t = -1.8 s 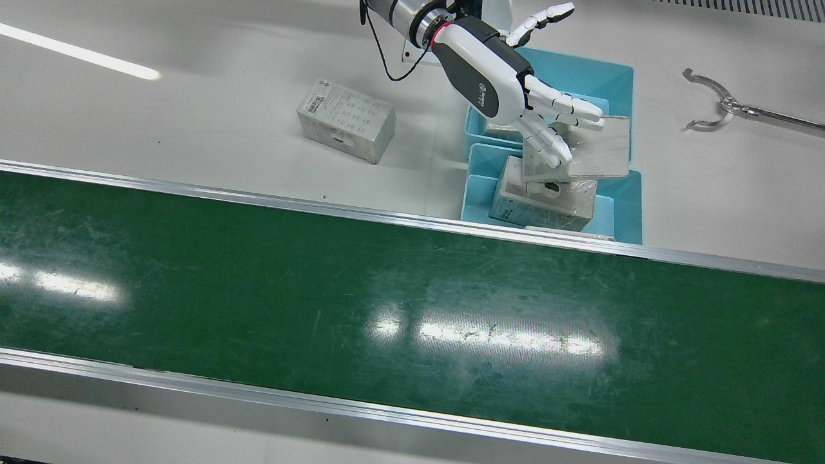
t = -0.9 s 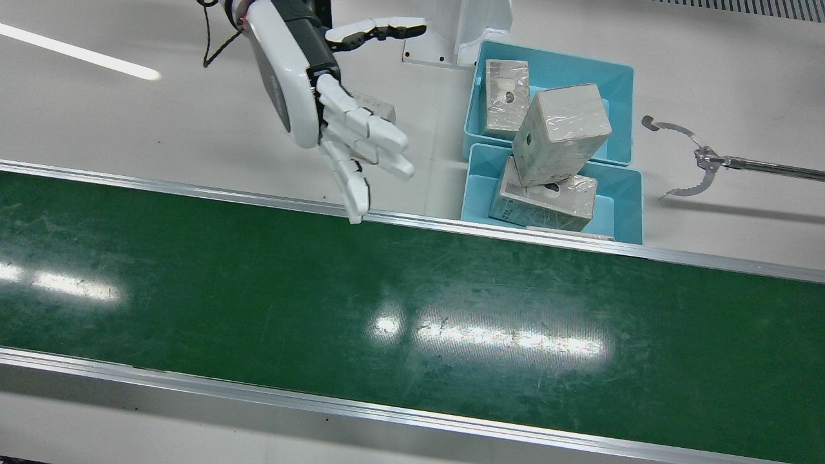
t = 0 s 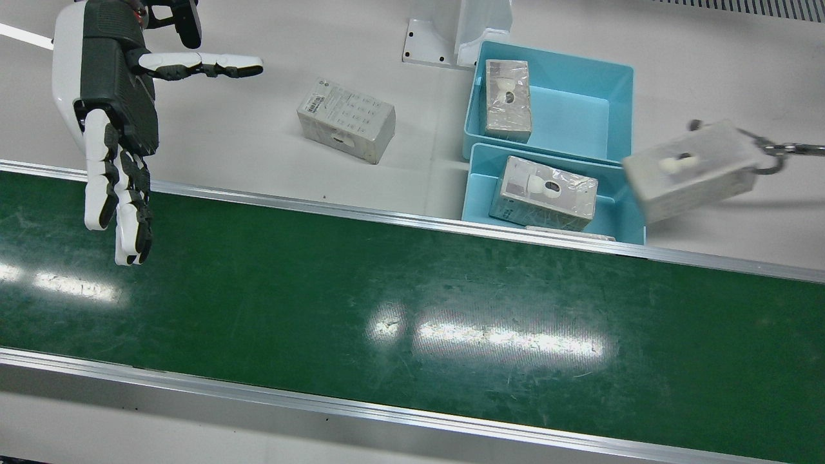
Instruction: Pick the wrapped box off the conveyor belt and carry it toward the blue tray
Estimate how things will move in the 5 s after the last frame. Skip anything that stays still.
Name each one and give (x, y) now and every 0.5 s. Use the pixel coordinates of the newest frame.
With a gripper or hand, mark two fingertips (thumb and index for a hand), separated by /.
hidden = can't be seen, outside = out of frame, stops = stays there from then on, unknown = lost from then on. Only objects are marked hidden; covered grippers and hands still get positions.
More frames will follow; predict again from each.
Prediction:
plastic-wrapped white box: hidden hidden hidden hidden hidden (824, 387) (820, 383) (814, 378) (798, 374) (779, 370) (758, 366)
five-fingered robot hand: (262, 66)/(139, 258) (177, 33)/(43, 240) (158, 55)/(37, 261) (177, 89)/(76, 291) (181, 83)/(85, 295) (186, 77)/(95, 298) (193, 80)/(105, 299) (201, 84)/(115, 299) (204, 87)/(119, 302) (206, 89)/(122, 307) (209, 93)/(125, 312)
metal reacher claw: (693, 125)/(722, 175) (658, 158)/(682, 201) (601, 166)/(611, 214) (592, 170)/(594, 224) (685, 192)/(698, 242) (777, 214)/(802, 260) (775, 155)/(800, 202) (744, 71)/(768, 121) (696, 103)/(719, 150) (641, 170)/(665, 212) (594, 219)/(616, 261)

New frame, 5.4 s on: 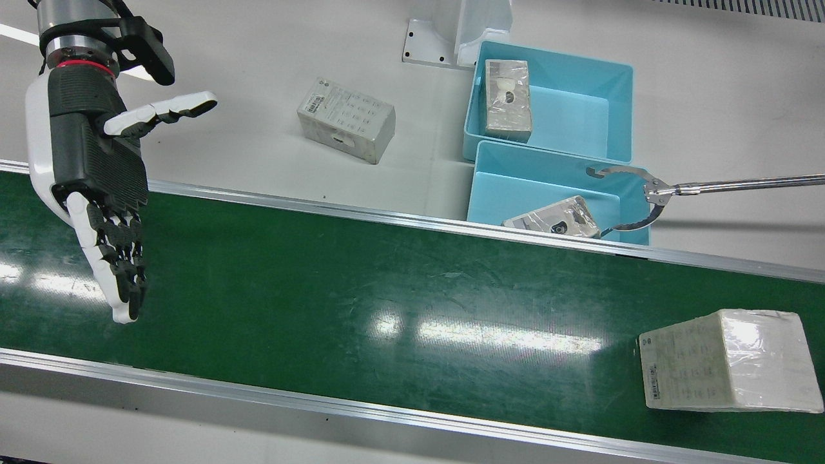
plastic-wrapped white box: (726, 361) (702, 357) (677, 354) (652, 350) (626, 346) (598, 342) (571, 339) (536, 333) (505, 329) (482, 325) (459, 321)
plastic-wrapped white box: (554, 228) (542, 230) (552, 226) (663, 197) hidden hidden hidden hidden hidden hidden hidden
plastic-wrapped white box: (508, 99) (508, 99) (508, 99) (508, 99) (508, 99) (508, 99) (508, 99) (508, 99) (513, 101) (525, 104) (538, 108)
blue plastic tray: (558, 202) (544, 202) (535, 202) (550, 201) stops
five-fingered robot hand: (217, 101)/(134, 317) (227, 103)/(148, 319) (236, 108)/(162, 324) (242, 126)/(171, 340) (247, 144)/(175, 352) (250, 162)/(175, 361) (253, 179)/(174, 370) (249, 173)/(168, 365) (245, 164)/(163, 359) (246, 163)/(166, 357) (246, 161)/(169, 355)
metal reacher claw: (590, 171)/(598, 236) (559, 192)/(565, 239) (556, 201)/(562, 236) (673, 163)/(686, 211) (737, 126)/(750, 179) (762, 90)/(773, 142) (788, 55)/(795, 104) (672, 46)/(668, 114) (568, 44)/(556, 127) (559, 41)/(549, 122) (551, 39)/(543, 118)

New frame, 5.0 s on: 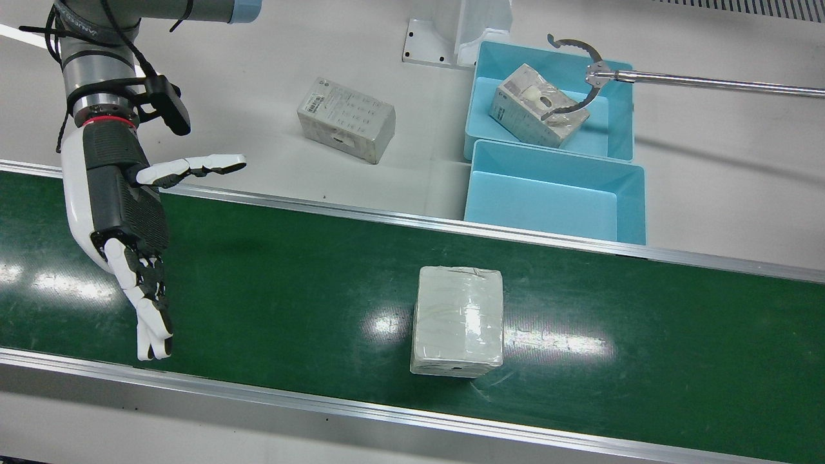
plastic-wrapped white box: (458, 321) (432, 318) (407, 315) (380, 311) (346, 306) (312, 302) (280, 295) (262, 277) (259, 253) (337, 197) (415, 141)
plastic-wrapped white box: (539, 108) (560, 93) (582, 78) (599, 66) hidden hidden hidden hidden hidden hidden hidden
five-fingered robot hand: (246, 161)/(169, 354) (253, 177)/(176, 368) (260, 193)/(183, 382) (267, 207)/(190, 393) (273, 210)/(200, 392) (279, 214)/(211, 391) (282, 215)/(222, 383) (275, 207)/(241, 342) (280, 189)/(268, 298) (352, 125)/(344, 243) (425, 60)/(419, 187)
metal reacher claw: (550, 39)/(543, 117) (570, 39)/(565, 104) (590, 39)/(588, 91) (612, 40)/(612, 83) (646, 50)/(646, 99) (680, 59)/(680, 114) (708, 67)/(708, 128) stops

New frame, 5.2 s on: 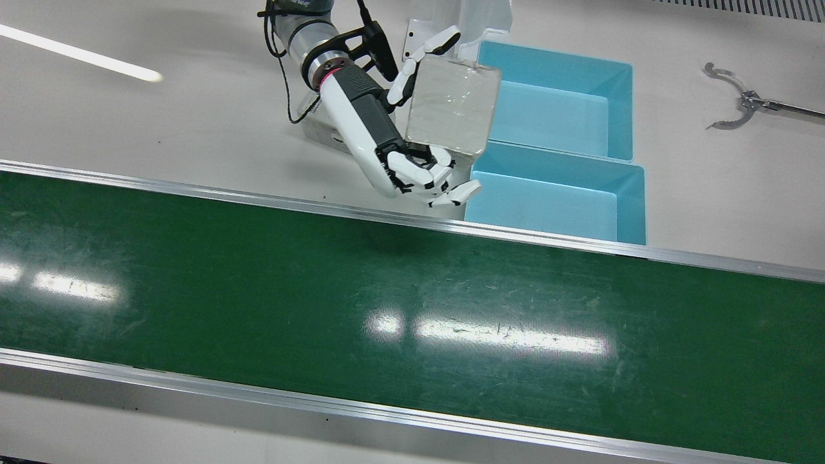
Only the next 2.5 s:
plastic-wrapped white box: (450, 116) (481, 145) (511, 174) (541, 199) (569, 206) (570, 206)
five-fingered robot hand: (458, 31)/(452, 162) (497, 26)/(493, 154) (537, 21)/(534, 145) (570, 15)/(565, 136) (571, 3)/(556, 123) (437, 42)/(395, 129)

